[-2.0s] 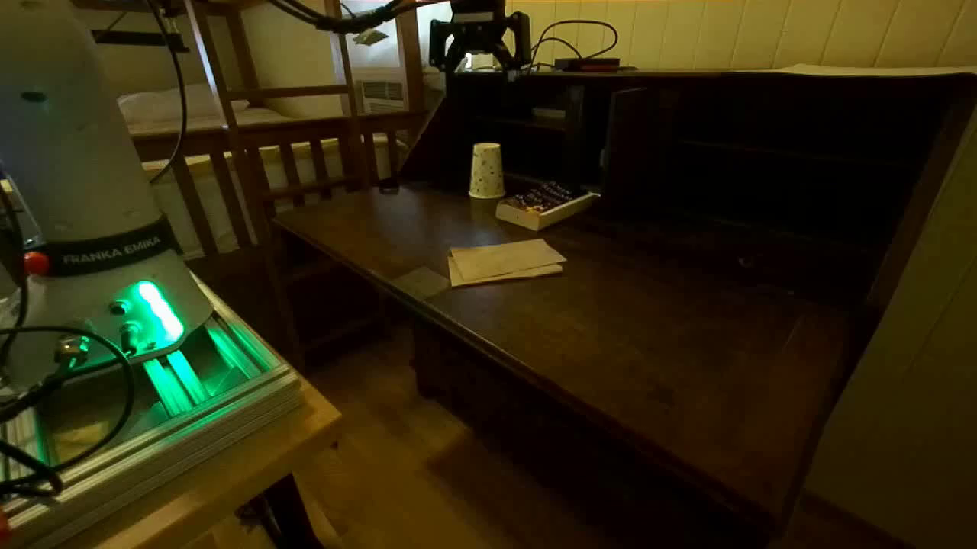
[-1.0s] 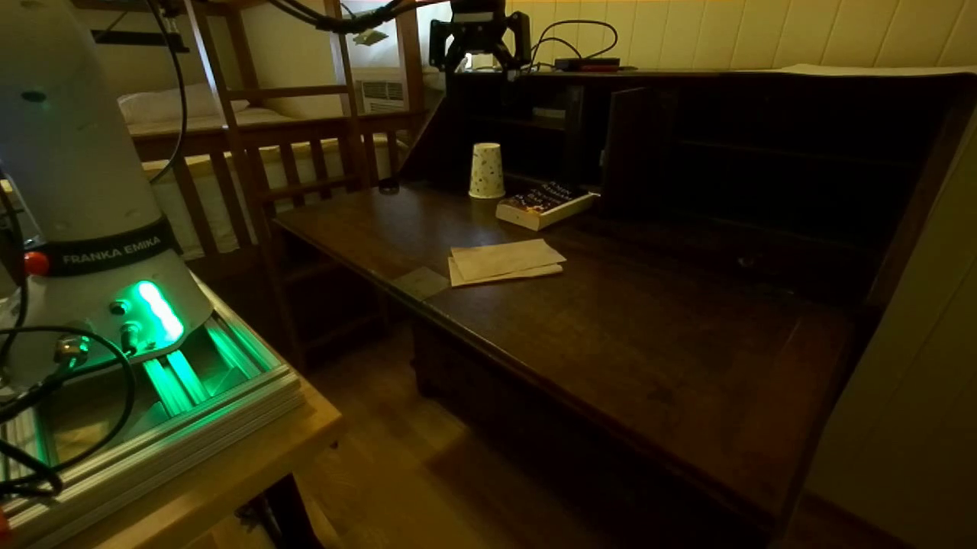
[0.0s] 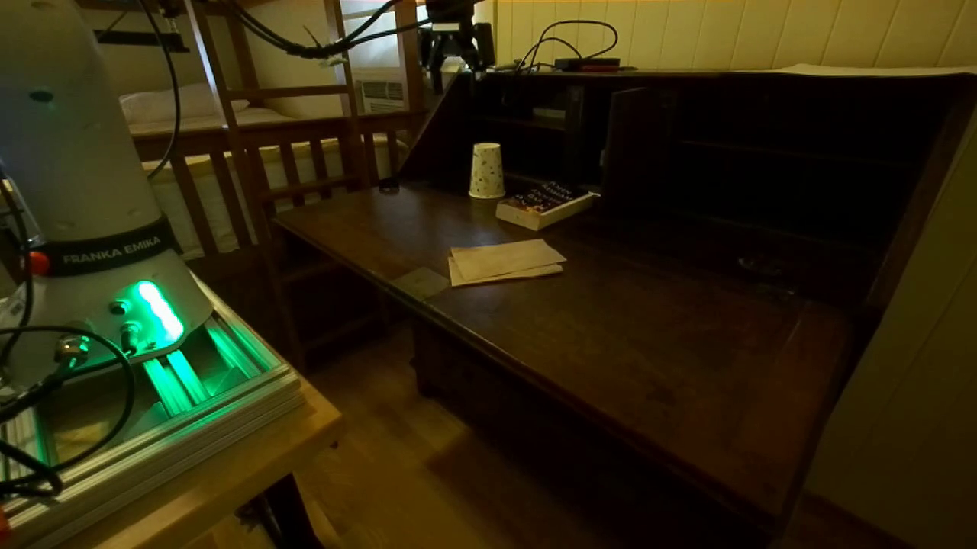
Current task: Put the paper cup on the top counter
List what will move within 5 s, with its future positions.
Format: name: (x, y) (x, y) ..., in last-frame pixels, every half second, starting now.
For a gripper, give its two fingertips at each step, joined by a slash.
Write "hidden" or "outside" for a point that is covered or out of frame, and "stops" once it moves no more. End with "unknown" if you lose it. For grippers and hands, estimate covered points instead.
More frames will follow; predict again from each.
white patterned paper cup: (487, 171) (487, 171) (487, 171) (487, 171) (487, 171) (487, 169) (481, 128) (489, 48) (559, 7) (609, 2) hidden
gripper: (476, 96)/(441, 95) (484, 115)/(453, 116) (501, 135)/(470, 137) (501, 139)/(471, 140) (500, 150)/(471, 150) (496, 153)/(477, 153) (489, 111)/(468, 111) (497, 22)/(473, 23) outside outside outside

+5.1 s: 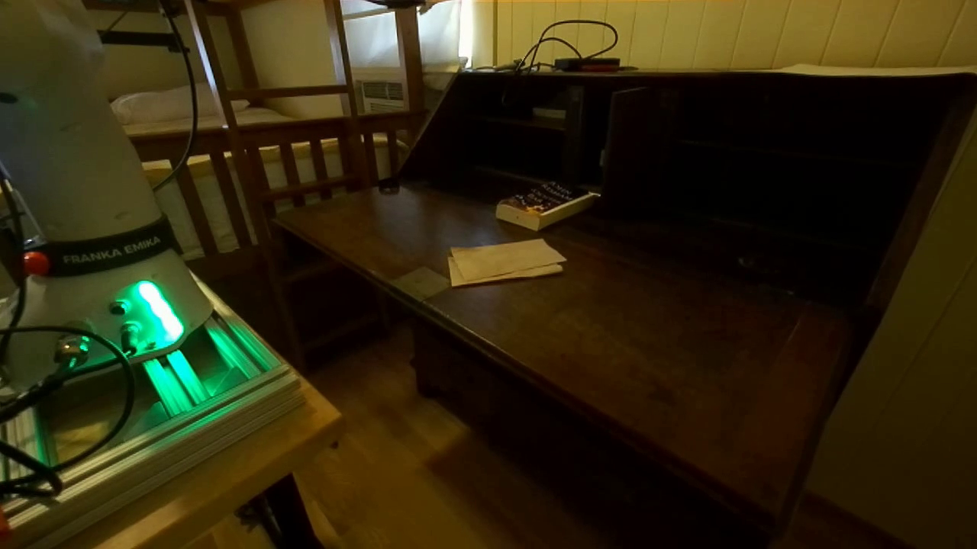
white patterned paper cup: hidden hidden (583, 3) (567, 17) (548, 33) (529, 49) (515, 53) stops
gripper: outside outside outside outside (523, 27)/(503, 30) (531, 38)/(507, 44) (527, 29)/(496, 37) outside outside outside (528, 16)/(498, 21)

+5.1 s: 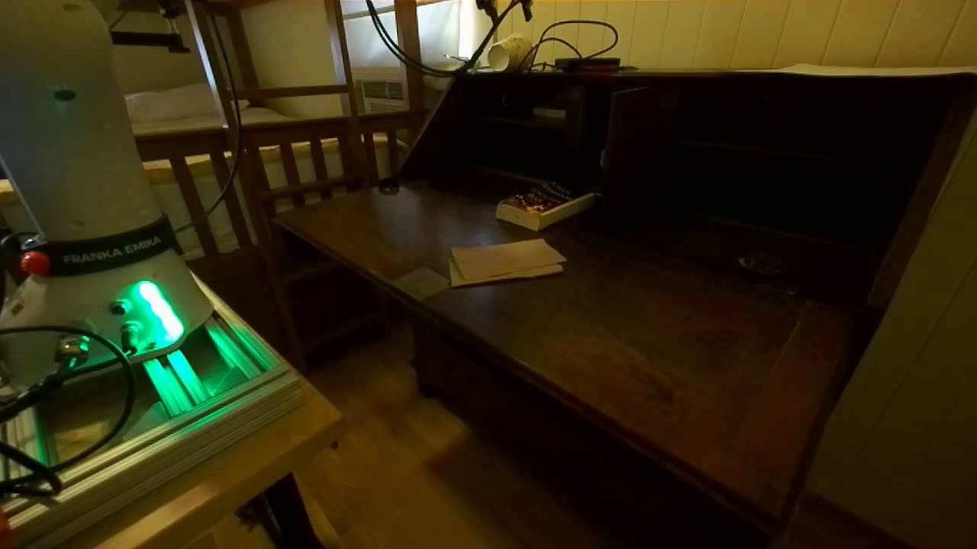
white patterned paper cup: (508, 53) (508, 53) (508, 53) (508, 51) (516, 25) (522, 2) hidden hidden hidden hidden hidden
gripper: (528, 20)/(499, 25) (531, 37)/(501, 41) (524, 43)/(495, 46) (522, 48)/(499, 51) (529, 22)/(520, 24) outside outside outside outside outside outside

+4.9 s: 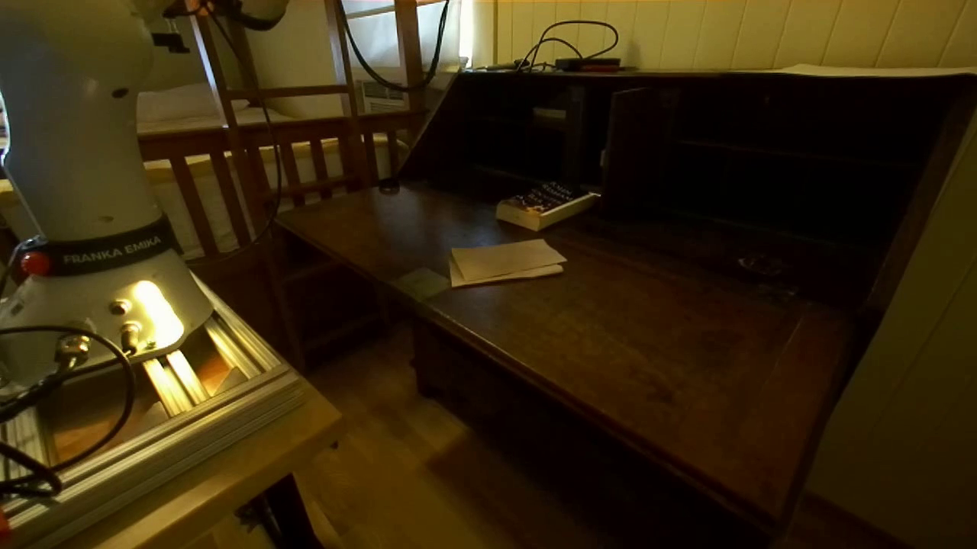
white patterned paper cup: hidden (510, 3) (510, 3) (495, 7) (490, 12) (487, 20) (482, 28) (477, 36) (478, 44) (479, 44) (492, 46)
gripper: outside outside outside outside outside outside (466, 1)/(465, 1) (472, 18)/(471, 18) (474, 29)/(473, 28) (474, 30)/(473, 29) (488, 30)/(487, 29)

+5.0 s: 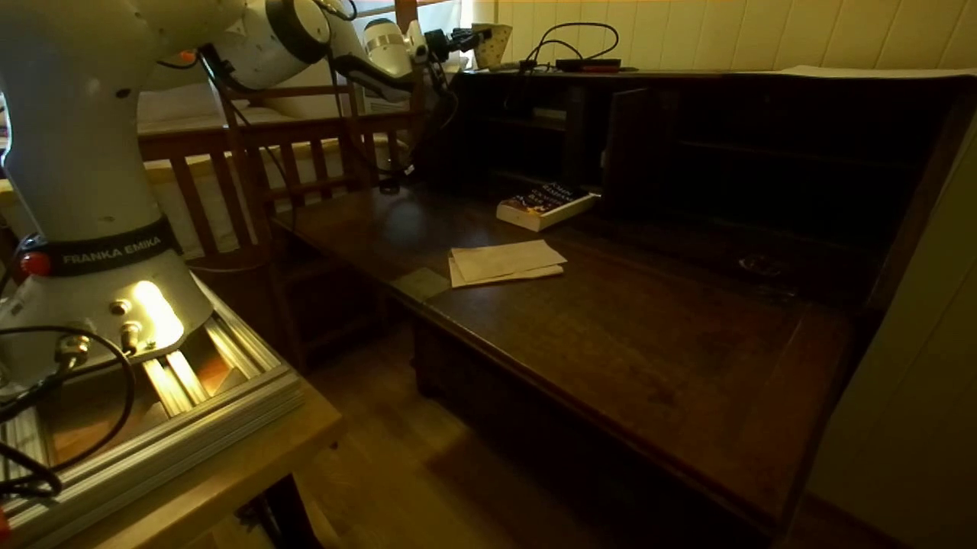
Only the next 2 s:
gripper: (488, 30)/(487, 29) (491, 33)/(488, 28) (484, 30)/(477, 25) outside outside

